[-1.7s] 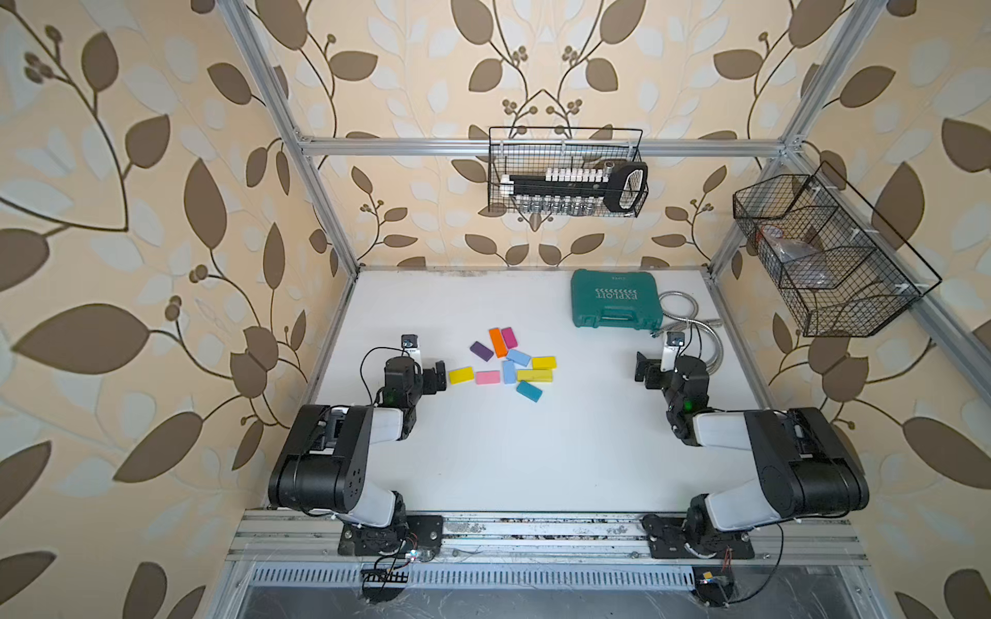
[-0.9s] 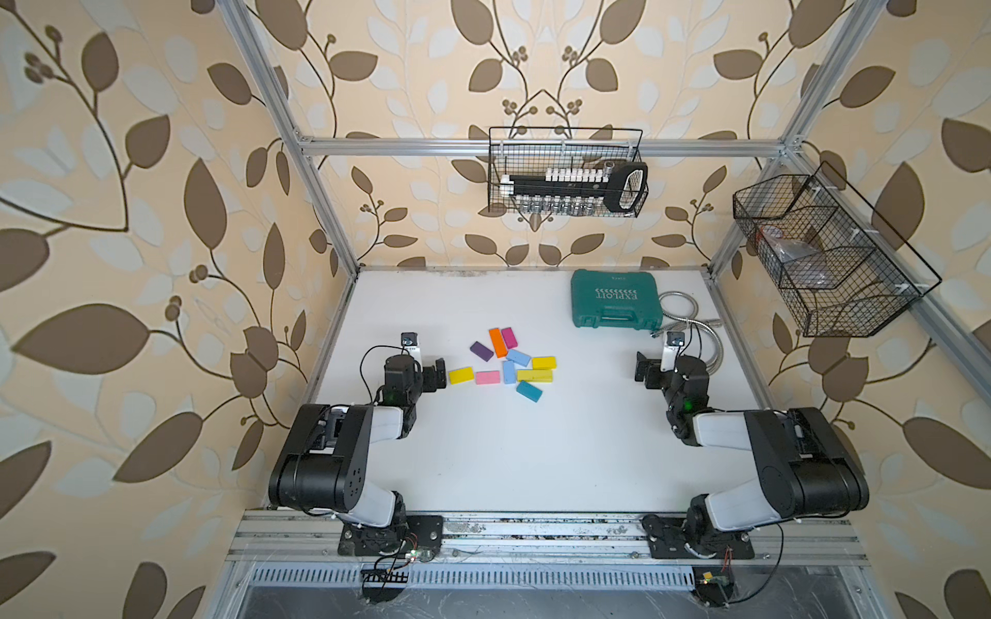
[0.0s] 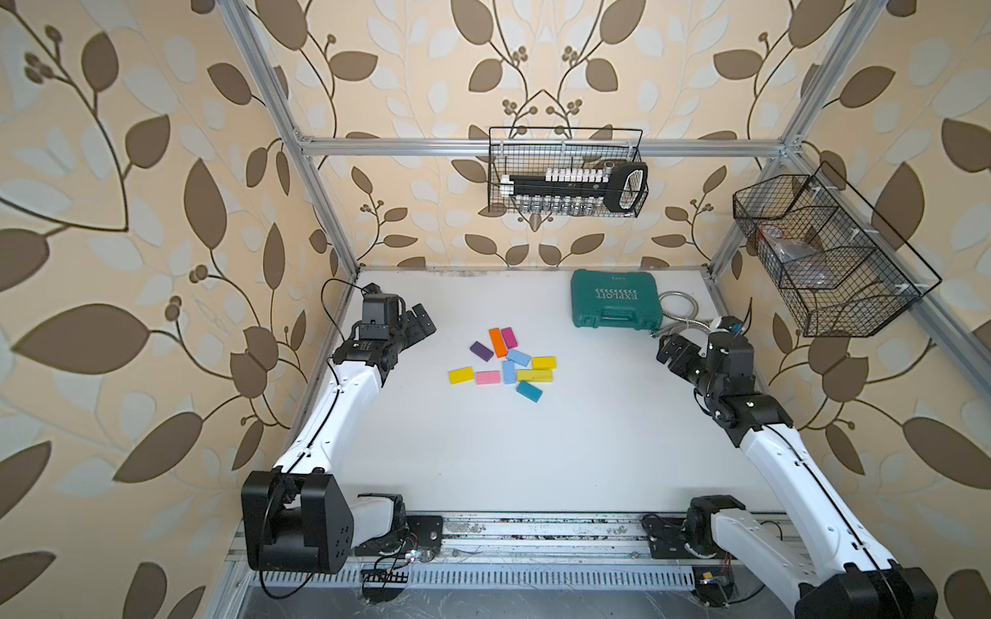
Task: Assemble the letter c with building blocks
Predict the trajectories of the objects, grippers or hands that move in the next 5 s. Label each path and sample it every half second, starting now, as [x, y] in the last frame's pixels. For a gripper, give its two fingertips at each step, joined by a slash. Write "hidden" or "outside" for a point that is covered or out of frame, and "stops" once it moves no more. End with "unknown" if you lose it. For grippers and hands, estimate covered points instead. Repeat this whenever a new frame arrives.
teal block: [530, 392] [530, 392] [530, 392] hidden hidden hidden [590, 404] stops
robot's left gripper: [393, 337]/[427, 317] [416, 371]/[449, 347] [411, 356]/[442, 332] [406, 357]/[434, 331] [406, 357]/[435, 331] [409, 357]/[436, 330] [413, 362]/[439, 333] [416, 366]/[441, 337] stops
robot's right gripper: [662, 339]/[696, 359] [570, 374]/[603, 373] [526, 401]/[552, 389] [522, 400]/[543, 388] [522, 399]/[539, 389] [529, 399]/[536, 395] [560, 399]/[569, 398] [588, 401]/[597, 408] [577, 385]/[611, 400] [578, 406]/[610, 397] [579, 406]/[608, 393]

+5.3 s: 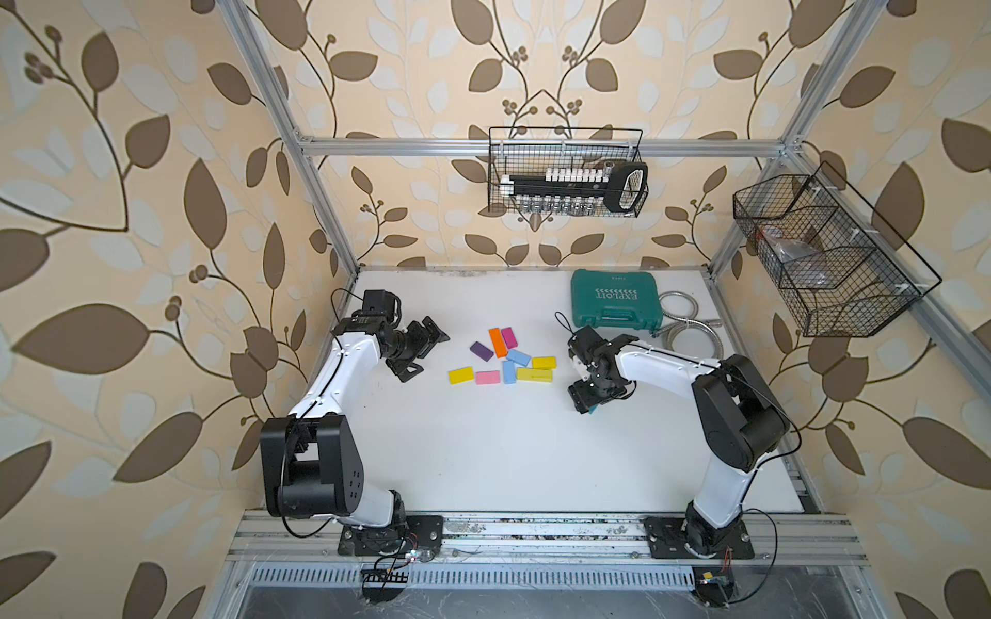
robot's right gripper: [578, 408]/[604, 397] [581, 408]/[601, 400] [577, 398]/[599, 398] [578, 394]/[600, 399] [573, 396]/[595, 402] [569, 396]/[598, 405] [560, 370]/[592, 376] [531, 360]/[562, 360] stops

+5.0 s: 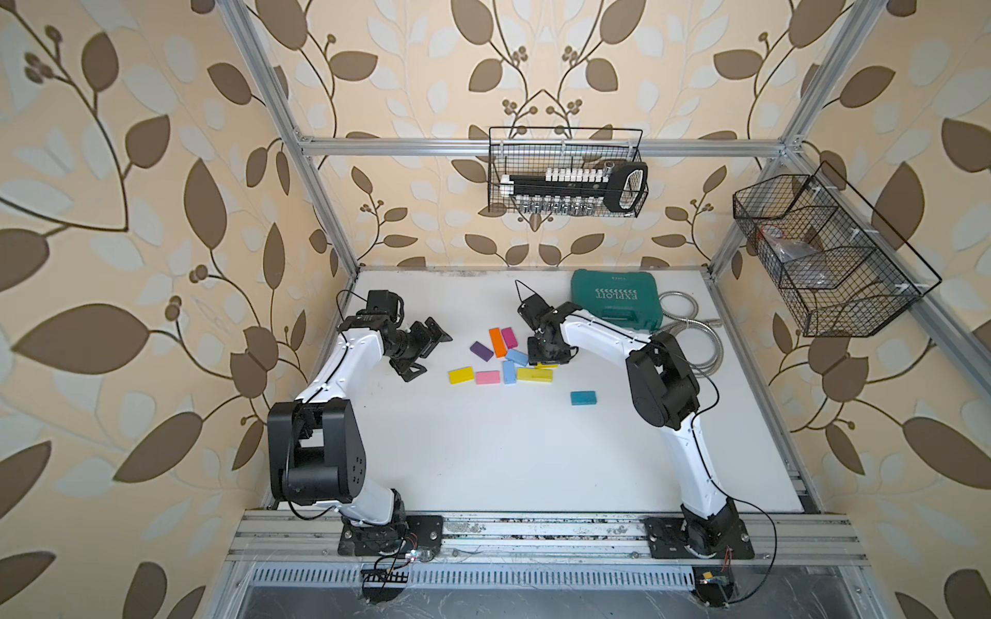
short yellow block: [545, 361] [598, 378] [618, 389] [615, 396] stops
robot's right gripper: [535, 360]/[555, 359] [589, 358]/[610, 361] [608, 388]/[629, 391] [602, 391]/[623, 394] [600, 392]/[627, 396] [599, 384]/[627, 390] [585, 380]/[612, 386] [580, 382]/[606, 388] [582, 372]/[611, 379] [597, 380]/[628, 391] [596, 387]/[627, 398]

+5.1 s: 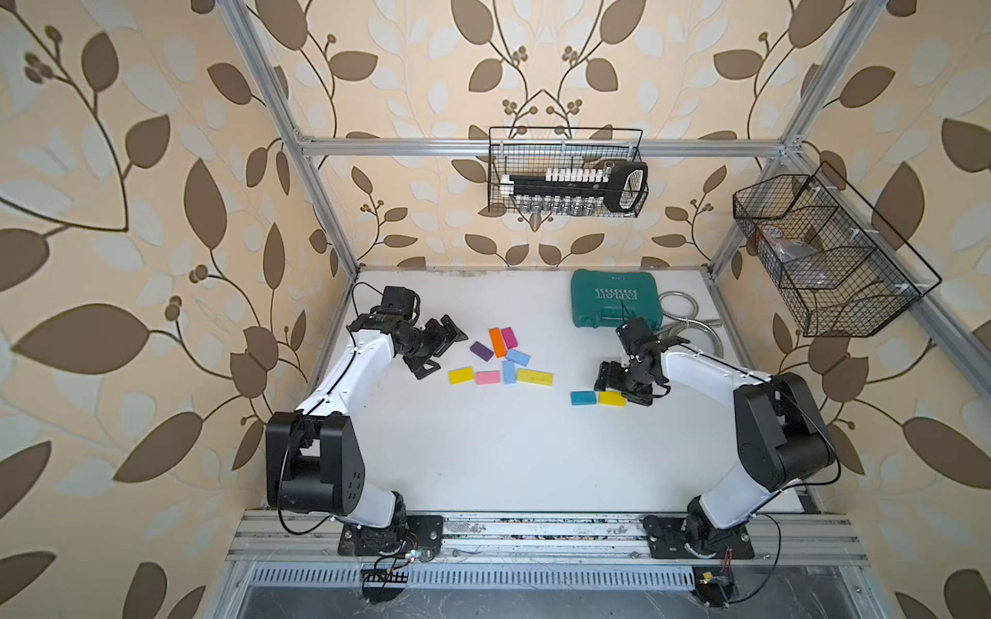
robot's left gripper: [440, 365]/[467, 338] [440, 365]/[467, 338] [441, 365]/[468, 338] [442, 365]/[468, 338] [442, 365]/[468, 338] [442, 365]/[468, 338] [442, 365]/[468, 338] [424, 352]/[449, 323] stops
robot's right gripper: [596, 388]/[627, 399] [592, 387]/[622, 398] [589, 384]/[618, 395] [587, 383]/[616, 393] [584, 385]/[612, 395] [582, 387]/[610, 398] [582, 388]/[611, 398] [542, 366]/[571, 359] [527, 381]/[549, 363] [533, 380]/[537, 375] [546, 367]/[551, 364]

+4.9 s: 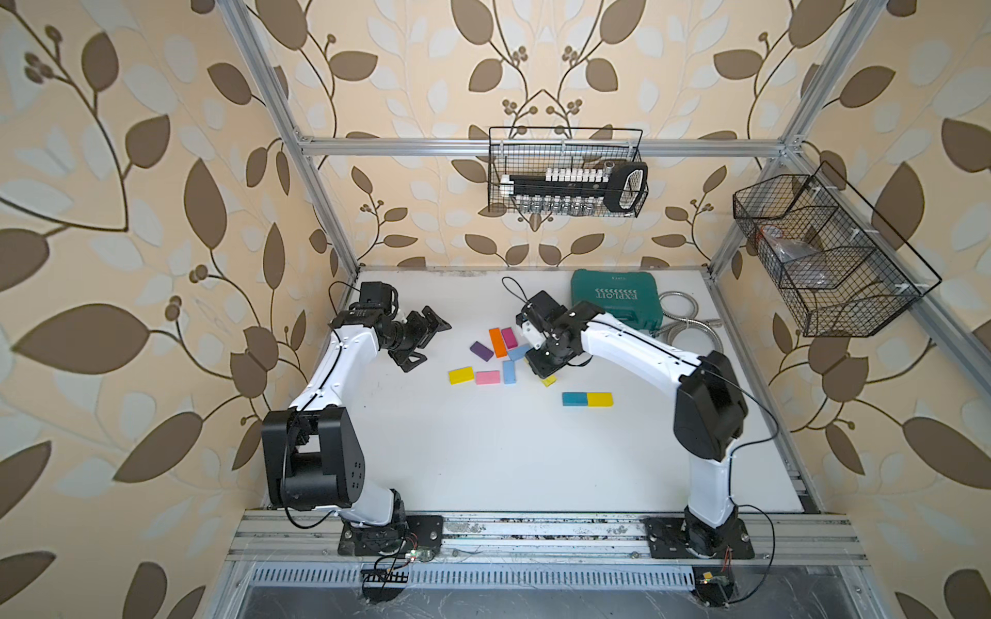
long yellow block: [542, 371] [568, 424] [574, 441] [574, 443] [571, 435] [571, 431] stops
robot's right gripper: [537, 370]/[542, 367] [563, 421]/[571, 421] [571, 439]/[579, 440] [570, 441]/[578, 441] [568, 434]/[575, 434] [567, 430]/[574, 430] stops

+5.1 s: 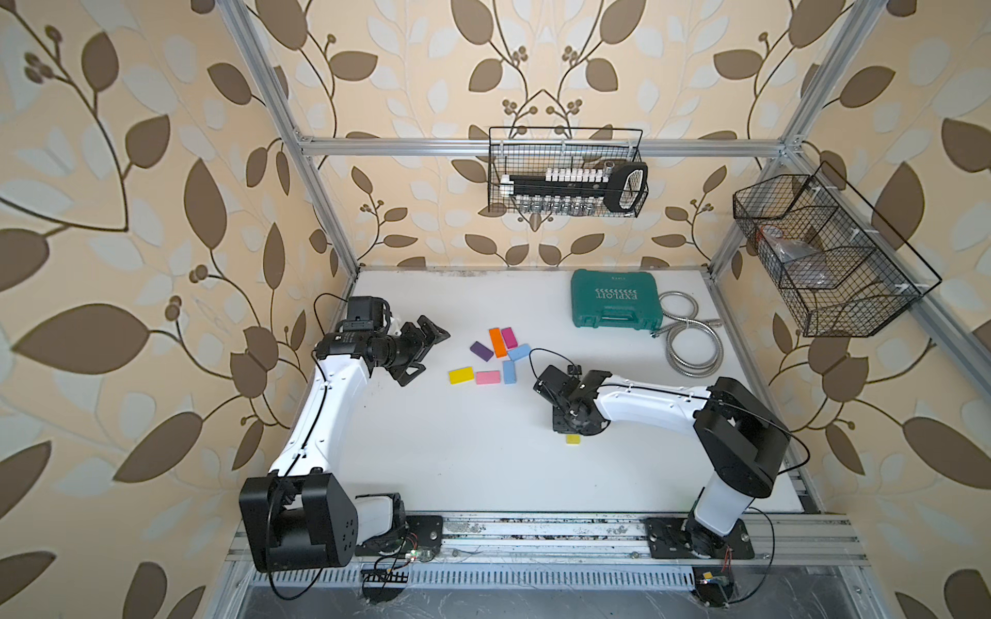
robot's right gripper: [569, 424]/[576, 424] [569, 423]/[576, 423] [564, 425]/[586, 426] [553, 405]/[582, 405] [519, 364]/[547, 363] [502, 366]/[523, 365] [505, 374]/[516, 373] [522, 377]/[531, 376] [580, 448]/[589, 446] [573, 473]/[582, 468] [567, 470]/[590, 456]

